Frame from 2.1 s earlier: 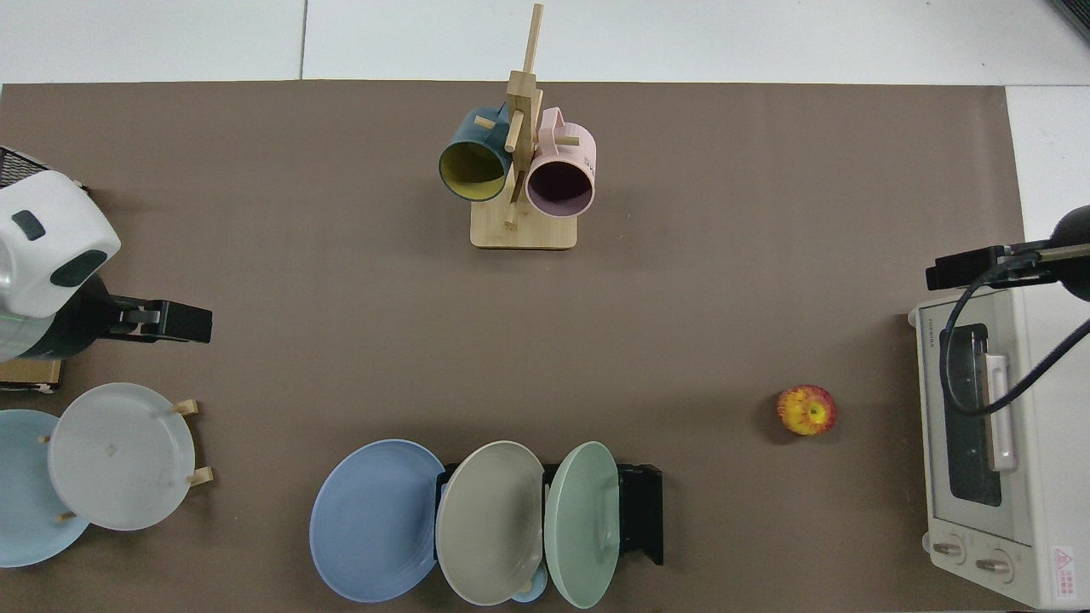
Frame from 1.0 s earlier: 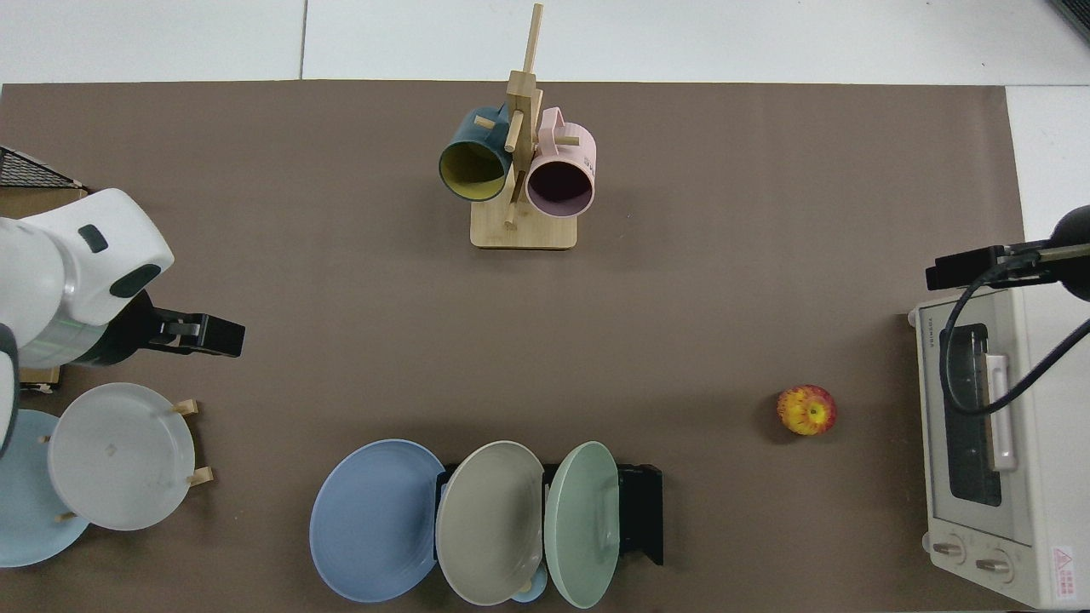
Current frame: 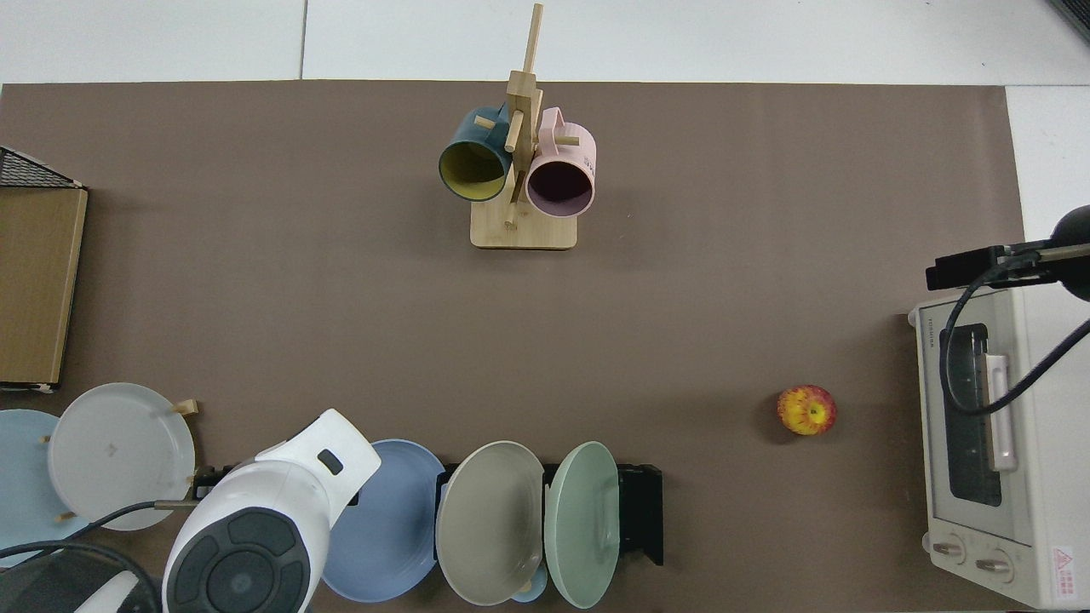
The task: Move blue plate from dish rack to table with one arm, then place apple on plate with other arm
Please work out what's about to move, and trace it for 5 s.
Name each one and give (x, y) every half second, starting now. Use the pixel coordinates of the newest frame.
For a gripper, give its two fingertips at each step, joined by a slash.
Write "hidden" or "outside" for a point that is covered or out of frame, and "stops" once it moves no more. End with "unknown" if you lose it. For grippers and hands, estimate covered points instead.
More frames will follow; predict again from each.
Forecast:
blue plate: (376, 519) (376, 519) (376, 519) (377, 519) (376, 518) (372, 499) (367, 469) (411, 386) (478, 335) (530, 340) (534, 344)
robot's left gripper: (329, 473)/(243, 474) (334, 479)/(250, 482) (356, 493)/(279, 499) (356, 504)/(309, 509) (339, 501)/(320, 504) (333, 508)/(325, 509) (321, 481)/(311, 483) (341, 380)/(332, 383) (416, 332)/(409, 335) (476, 338)/(470, 340) (477, 340)/(468, 343)
robot's right gripper: (1022, 274)/(935, 279) (1022, 274)/(935, 279) (1022, 274)/(935, 279) (1022, 274)/(935, 279) (1022, 274)/(935, 279) (1022, 274)/(935, 279) (1022, 274)/(935, 280) (940, 327)/(865, 327) (869, 367)/(801, 366) (849, 396)/(787, 394) (838, 407)/(778, 406)

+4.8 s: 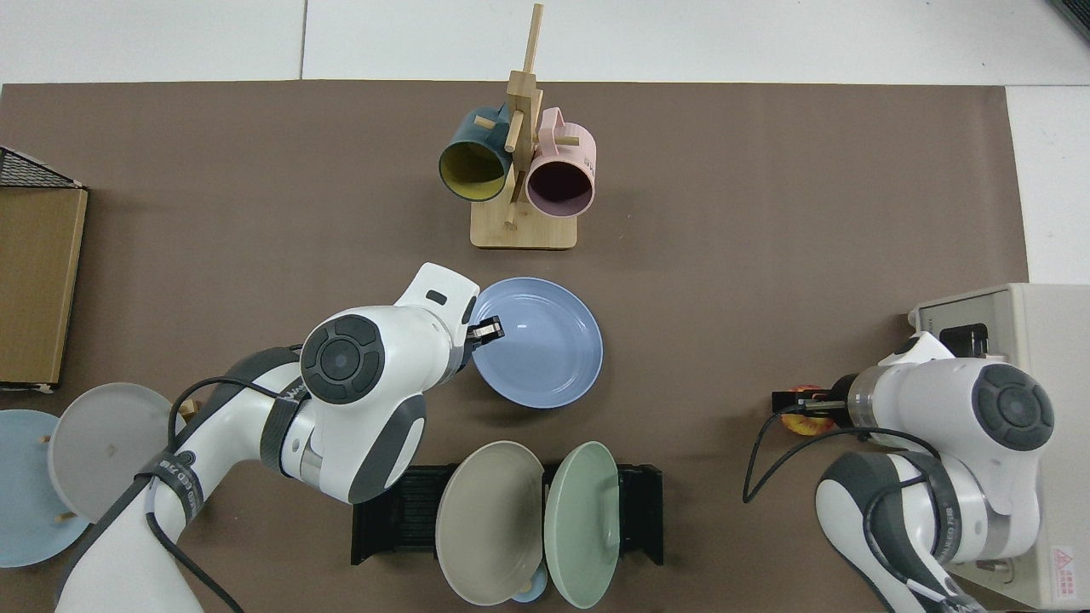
red-yellow apple: (806, 410) (806, 410) (802, 390) (760, 363) (692, 344) (610, 341) hidden hidden (531, 366) stops
robot's left gripper: (479, 339)/(473, 341) (481, 333)/(443, 342) (445, 331)/(377, 340) (324, 339)/(234, 343) (157, 353)/(52, 350) (154, 361)/(51, 355) (145, 361)/(41, 357) (150, 362)/(47, 358) (168, 363)/(69, 358) (159, 362)/(60, 359) (173, 353)/(78, 353)
robot's right gripper: (843, 405)/(782, 404) (826, 408)/(772, 406) (837, 392)/(790, 390) (844, 360)/(792, 355) (708, 342)/(654, 331) (608, 349)/(558, 333) (550, 368)/(506, 352) (560, 371)/(506, 351) (608, 336)/(541, 314) (773, 280)/(698, 271) (934, 251)/(858, 262)

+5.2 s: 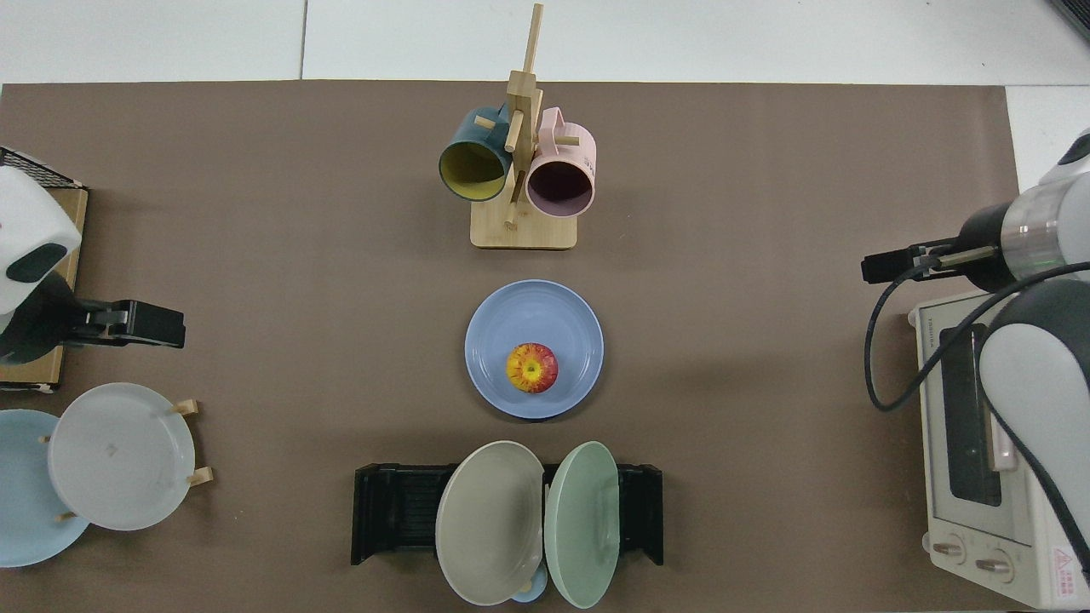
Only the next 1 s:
robot's left gripper: (177, 335)/(83, 336) (189, 320)/(95, 326) (195, 322)/(101, 326)
robot's right gripper: (949, 261)/(871, 273) (982, 277)/(898, 289) (982, 281)/(897, 285)

